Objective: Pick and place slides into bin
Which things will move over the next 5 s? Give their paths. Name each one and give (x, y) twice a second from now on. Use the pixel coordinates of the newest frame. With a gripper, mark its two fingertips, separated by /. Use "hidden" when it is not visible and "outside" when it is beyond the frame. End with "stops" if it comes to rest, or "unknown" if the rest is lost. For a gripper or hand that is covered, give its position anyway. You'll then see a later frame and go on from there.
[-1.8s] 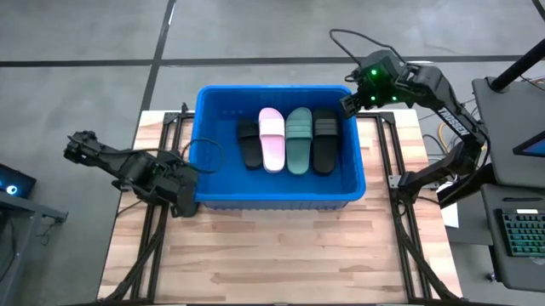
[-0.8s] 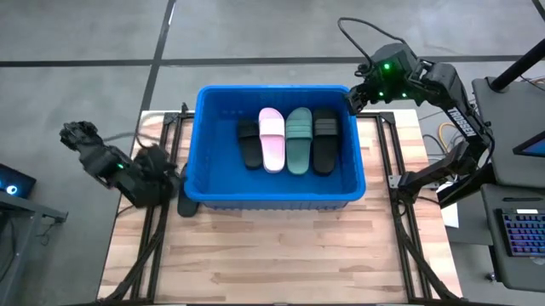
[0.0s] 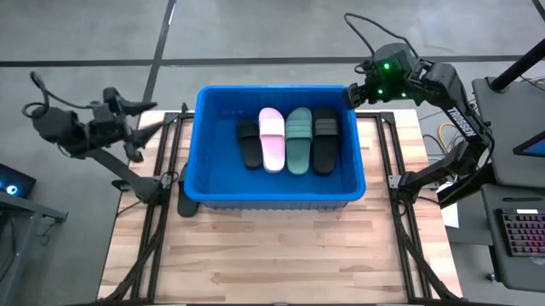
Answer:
blue plastic bin: (275, 146) (275, 146) (275, 146) (275, 146) (275, 146) (275, 146) (275, 146) (276, 147) (279, 148) (284, 149) (289, 150)
robot's left gripper: (168, 112)/(175, 130) (223, 155)/(222, 173) (197, 110)/(202, 122) (174, 136)/(179, 147) (169, 158)/(174, 168) (171, 176)/(173, 186) (169, 169)/(174, 178) (175, 161)/(178, 170) (184, 175)/(187, 184) (178, 175)/(181, 184) (180, 175)/(187, 192)
robot's right gripper: (341, 94)/(350, 92) (341, 94)/(350, 92) (340, 96)/(349, 93) (341, 96)/(349, 92) (342, 96)/(350, 91) (342, 94)/(351, 90) (344, 92)/(353, 87) (346, 90)/(355, 85) stops

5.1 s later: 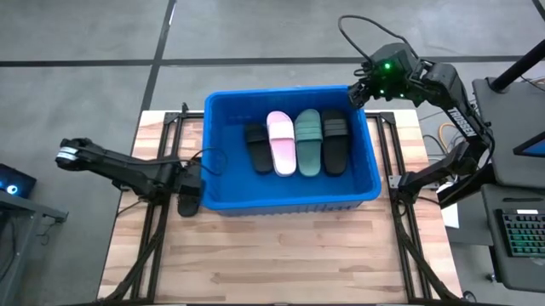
robot's left gripper: (181, 175)/(187, 192) (185, 172)/(193, 186) (185, 175)/(193, 188) (189, 182)/(191, 191) (188, 187)/(188, 187) (184, 187)/(184, 189) (189, 176)/(192, 192) (191, 179)/(193, 189) (189, 183)/(189, 183) (176, 182)/(176, 182) (173, 181)/(173, 181)

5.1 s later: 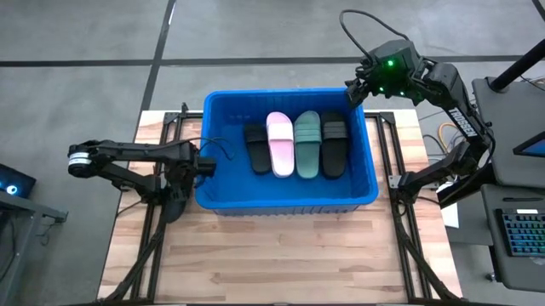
black slide with grey strap: (181, 191) (181, 193) (182, 197) (183, 202) (177, 215) (177, 216) (178, 214) (178, 211) (179, 208) (176, 199) (173, 189)
robot's left gripper: (173, 181)/(173, 181) (174, 184)/(174, 184) (174, 189)/(174, 189) (174, 194)/(174, 194) (174, 202)/(174, 202) (174, 201)/(174, 201) (176, 198)/(176, 198) (175, 197)/(175, 197) (173, 193)/(173, 193) (170, 186)/(170, 186) (168, 177)/(168, 177)

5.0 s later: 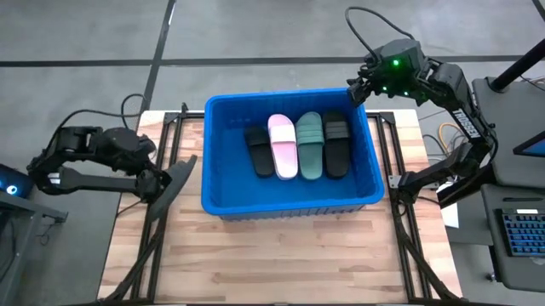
black slide with grey strap: (173, 189) (173, 177) (182, 160) (203, 149) (237, 145) (246, 142) (252, 142) (258, 142) (259, 146) (259, 151) (259, 151)
robot's left gripper: (168, 176)/(168, 176) (172, 163)/(172, 163) (179, 150)/(179, 150) (203, 135)/(203, 135) (232, 128)/(232, 128) (238, 132)/(238, 132) (245, 135)/(245, 135) (258, 136)/(258, 136) (266, 133)/(268, 135) (274, 132)/(280, 140) (307, 119)/(308, 128)

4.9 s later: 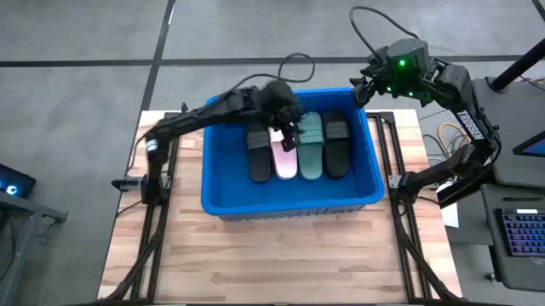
robot's left gripper: (295, 123)/(299, 132) (289, 111)/(289, 112) (225, 134)/(225, 134) (198, 145)/(198, 145) (198, 152)/(198, 152) (193, 149)/(193, 149) (193, 149)/(193, 149) (195, 150)/(195, 150) (200, 159)/(200, 159) (205, 155)/(205, 155) (211, 160)/(211, 160)
robot's right gripper: (350, 80)/(359, 73) (354, 78)/(363, 71) (358, 72)/(364, 64) (342, 80)/(347, 72) (336, 86)/(338, 75) (310, 126)/(310, 115) (342, 138)/(342, 135) (363, 156)/(363, 156) (360, 163)/(360, 163) (360, 158)/(360, 158) (358, 164)/(358, 164)

